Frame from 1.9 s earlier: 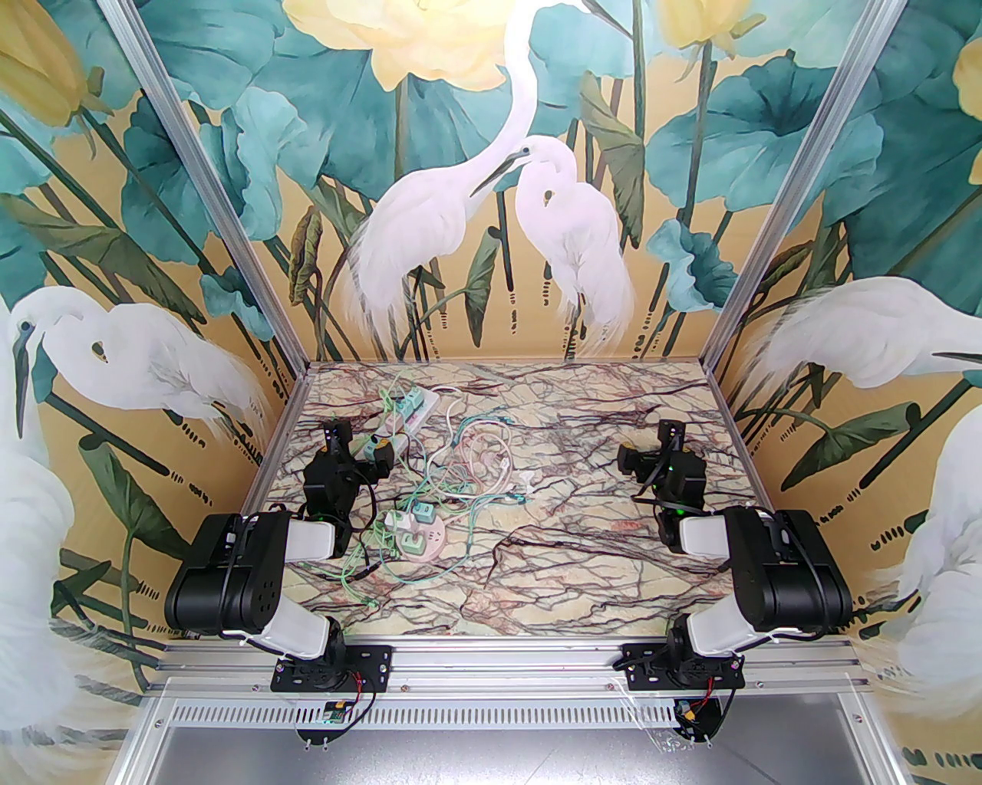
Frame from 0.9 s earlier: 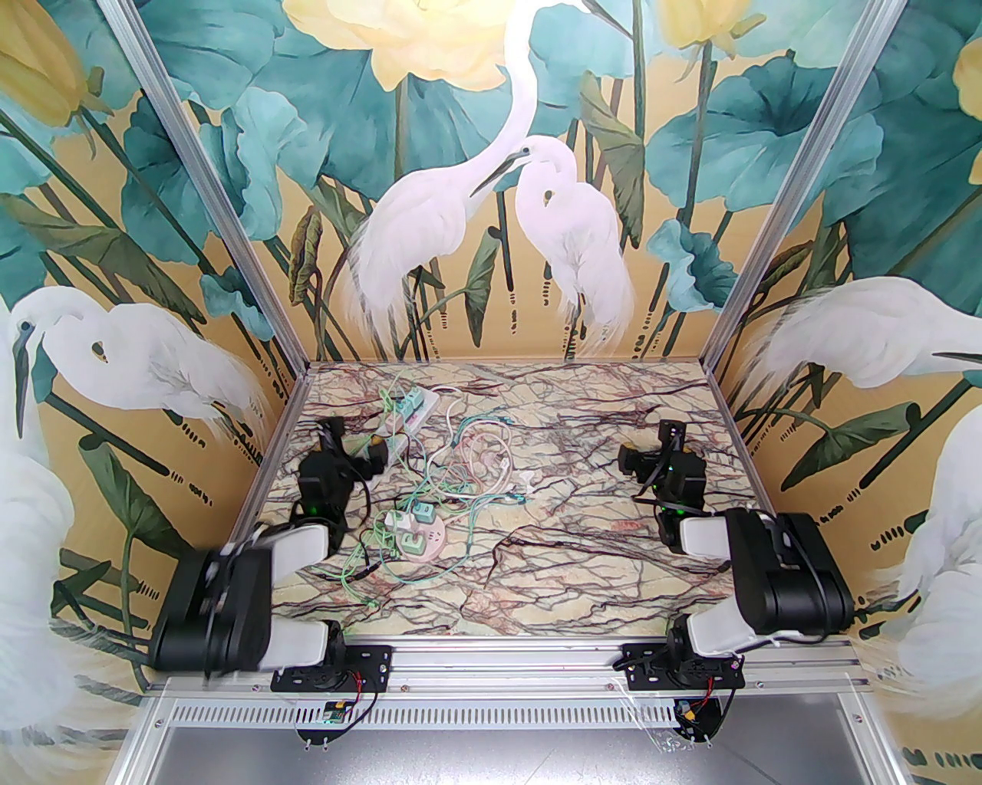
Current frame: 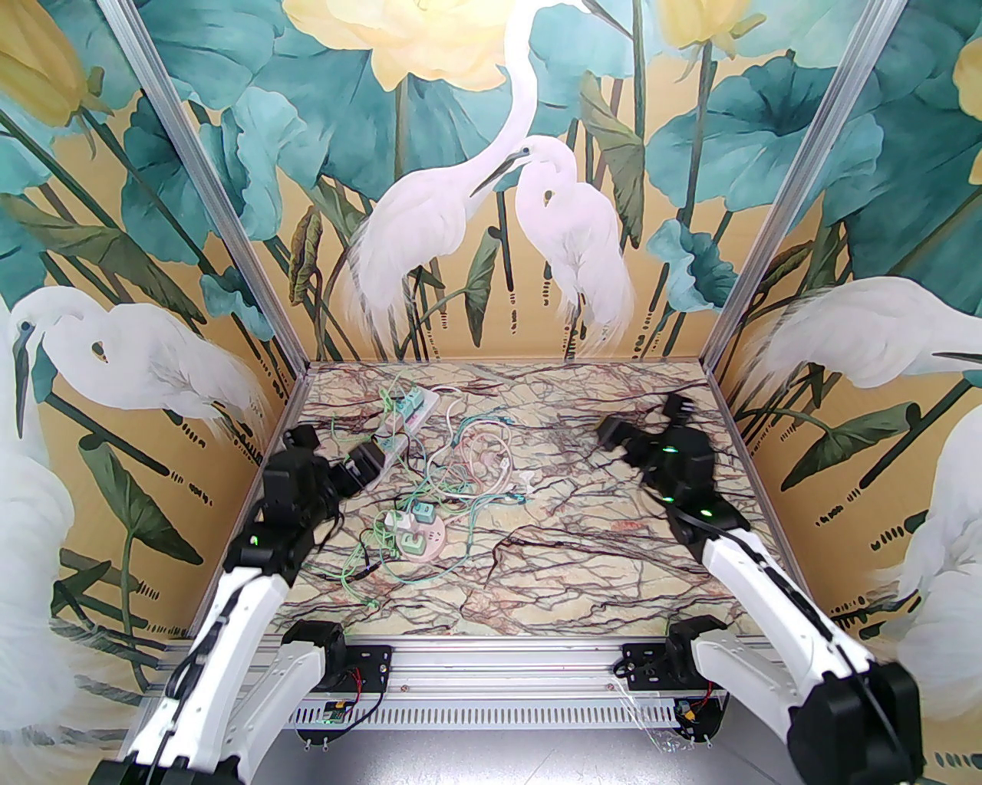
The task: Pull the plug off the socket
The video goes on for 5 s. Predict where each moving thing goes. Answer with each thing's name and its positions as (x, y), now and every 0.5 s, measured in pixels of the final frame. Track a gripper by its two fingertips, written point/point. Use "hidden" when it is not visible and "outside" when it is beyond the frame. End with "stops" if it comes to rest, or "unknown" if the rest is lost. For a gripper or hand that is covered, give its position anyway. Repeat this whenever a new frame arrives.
round pink power socket: (420, 537) (420, 537) (420, 537) (420, 537) hidden hidden hidden hidden (491, 511) hidden (491, 514)
light green plug: (411, 543) (411, 543) (411, 543) hidden hidden hidden hidden hidden (476, 511) hidden hidden
teal plug: (424, 512) (424, 512) (424, 512) hidden hidden hidden (502, 489) hidden (502, 491) hidden hidden
left gripper: (368, 455)/(376, 468) (370, 485)/(379, 498) (357, 497)/(366, 509) (354, 500)/(364, 512) (354, 500)/(364, 512) (357, 499)/(366, 512) (372, 499)/(381, 512) (406, 507)/(413, 523) (470, 520)/(477, 539) (495, 505)/(508, 524) (490, 500)/(507, 519)
right gripper: (603, 445)/(609, 428) (506, 504)/(506, 481) (434, 560)/(430, 533) (416, 561)/(417, 533) (415, 560)/(419, 535) (442, 552)/(443, 527) (475, 533)/(475, 507) (482, 529)/(481, 503) (535, 516)/(533, 493) (538, 520)/(537, 497) (533, 525)/(532, 502)

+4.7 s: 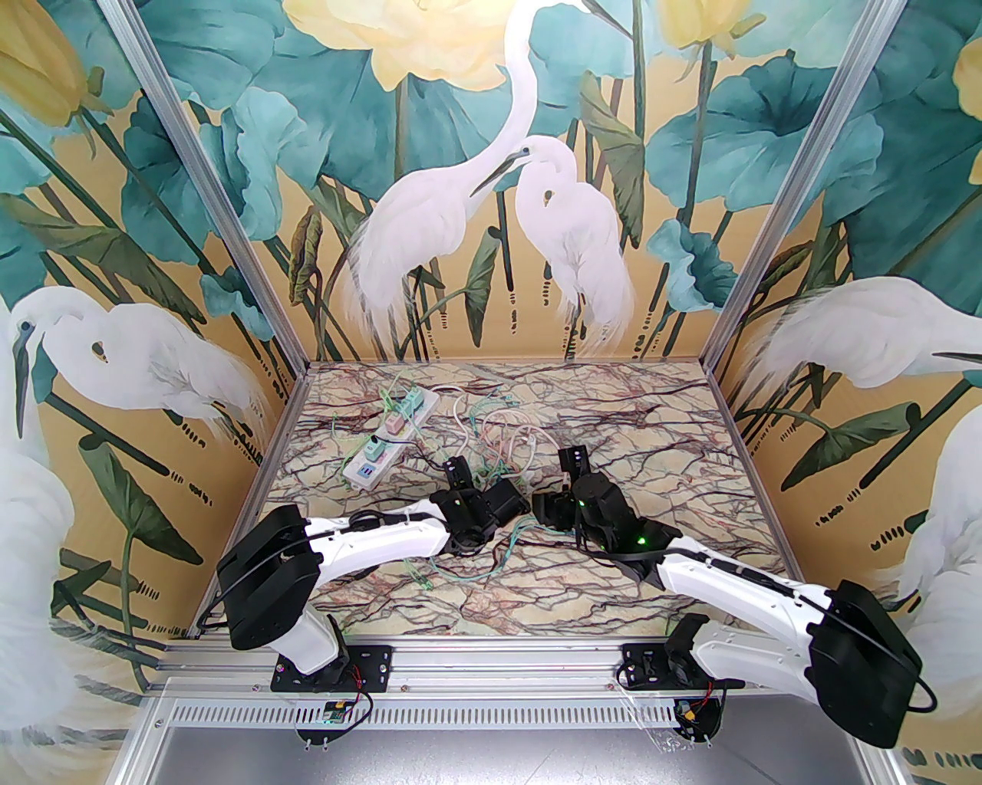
left gripper: (496, 501)/(511, 520) (486, 500)/(505, 518) (475, 500)/(490, 519) (463, 500)/(476, 520) (459, 497)/(469, 515) (459, 495)/(466, 515) (466, 499)/(473, 519) (473, 503)/(481, 523) stops
right gripper: (537, 521)/(535, 498) (531, 527)/(529, 504) (513, 523)/(512, 500) (496, 518)/(494, 495) (493, 518)/(491, 495) (491, 518)/(489, 497) (495, 513)/(493, 492) (500, 508)/(497, 487) stops

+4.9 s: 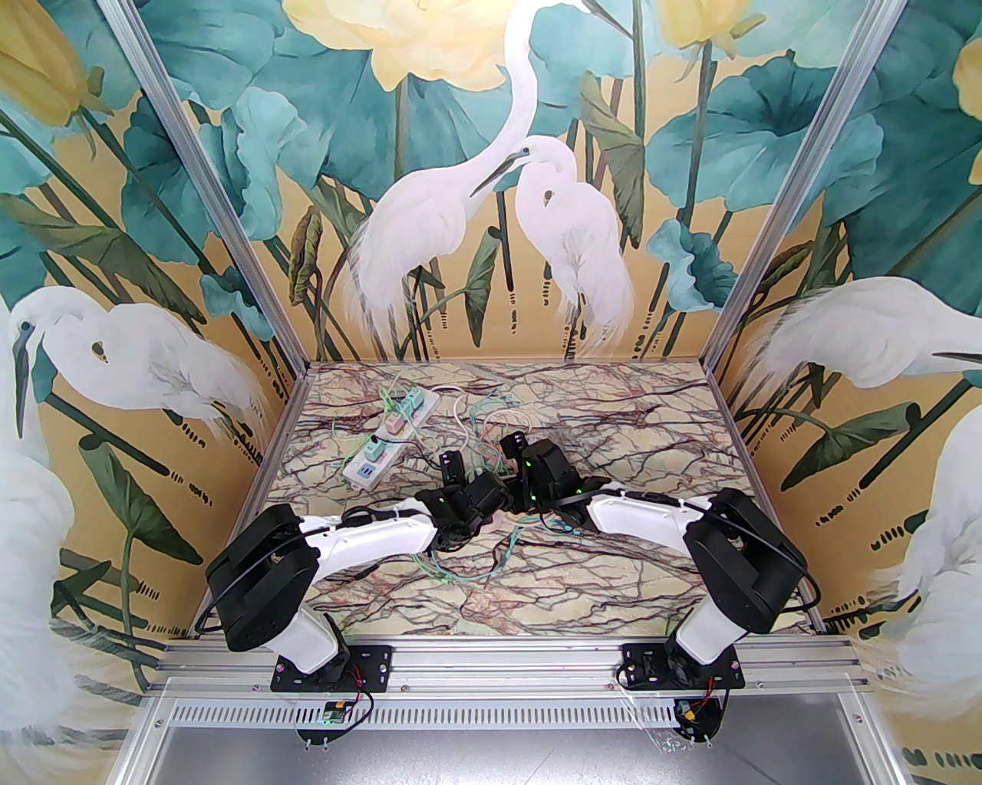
round pink power socket: (491, 514) (491, 514) (491, 514) (487, 514) (483, 514) (474, 514) stops
left gripper: (474, 501)/(485, 518) (475, 501)/(486, 517) (475, 500)/(486, 517) (472, 501)/(482, 518) (468, 501)/(479, 518) (456, 501)/(467, 518) (464, 501)/(475, 518) (456, 503)/(467, 520) stops
right gripper: (502, 508)/(499, 486) (502, 508)/(499, 486) (501, 508)/(498, 486) (497, 508)/(494, 486) (493, 508)/(489, 486) (485, 508)/(482, 486) stops

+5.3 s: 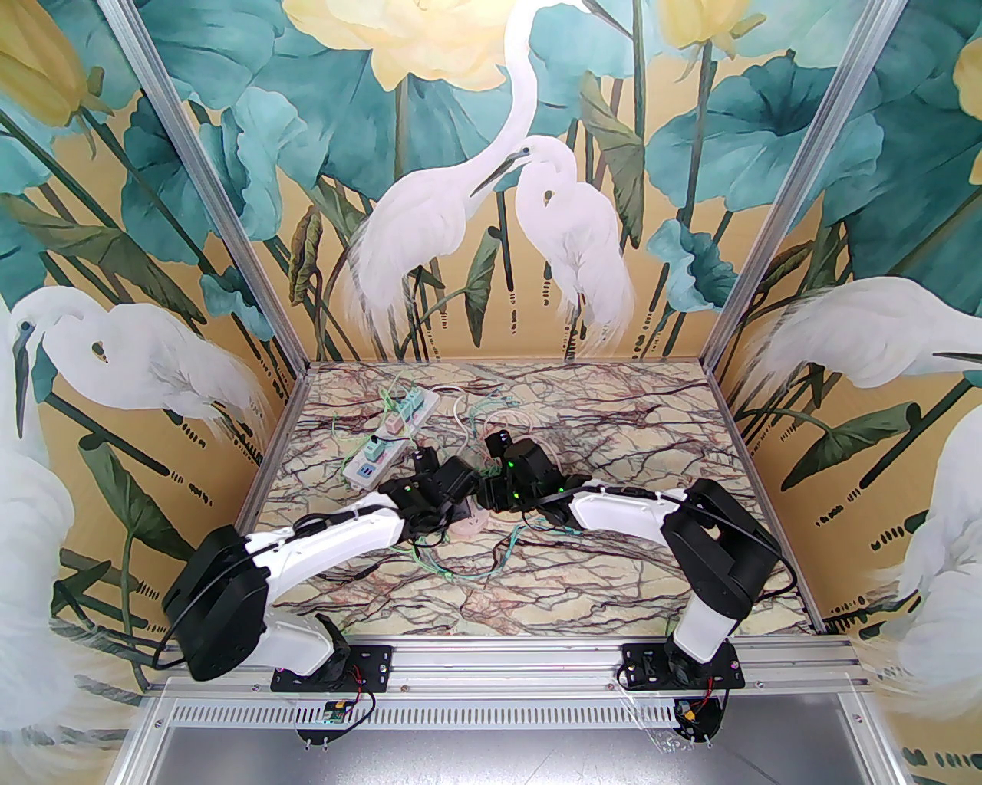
left gripper: (451, 500)/(462, 517) (457, 497)/(467, 514) (458, 496)/(469, 513) (460, 494)/(471, 511) (468, 496)/(479, 513) (471, 491)/(481, 508) (441, 501)/(452, 518) (406, 528)/(416, 545) (408, 534)/(419, 553) (412, 528)/(423, 552) (401, 515)/(412, 543)
right gripper: (482, 508)/(479, 486) (482, 508)/(479, 486) (482, 507)/(479, 485) (482, 506)/(479, 485) (494, 508)/(491, 486) (493, 508)/(490, 486) (493, 516)/(490, 494) (496, 532)/(493, 511) stops

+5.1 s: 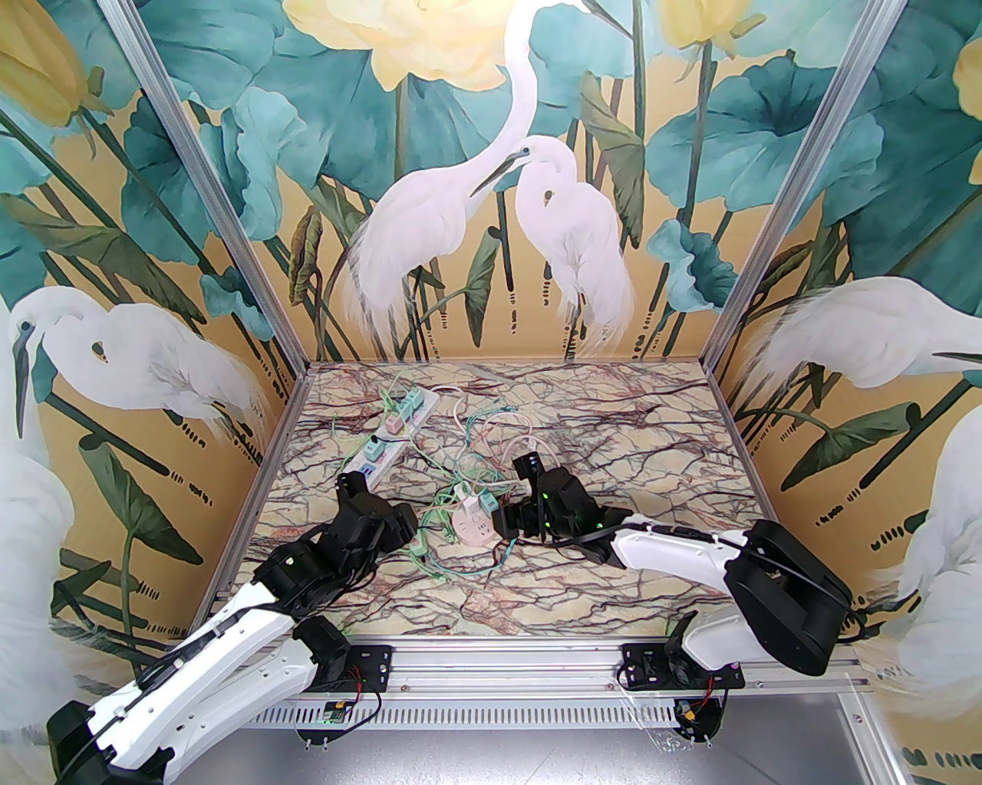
light green plug: (416, 547) (428, 549) (442, 551) (455, 553) stops
left gripper: (399, 514)/(410, 541) (414, 514)/(424, 540) (431, 514)/(439, 539) (447, 514)/(455, 538) (453, 511)/(461, 536) (458, 509)/(465, 535) (459, 508)/(466, 534) (460, 506)/(468, 532) (462, 503)/(471, 529) stops

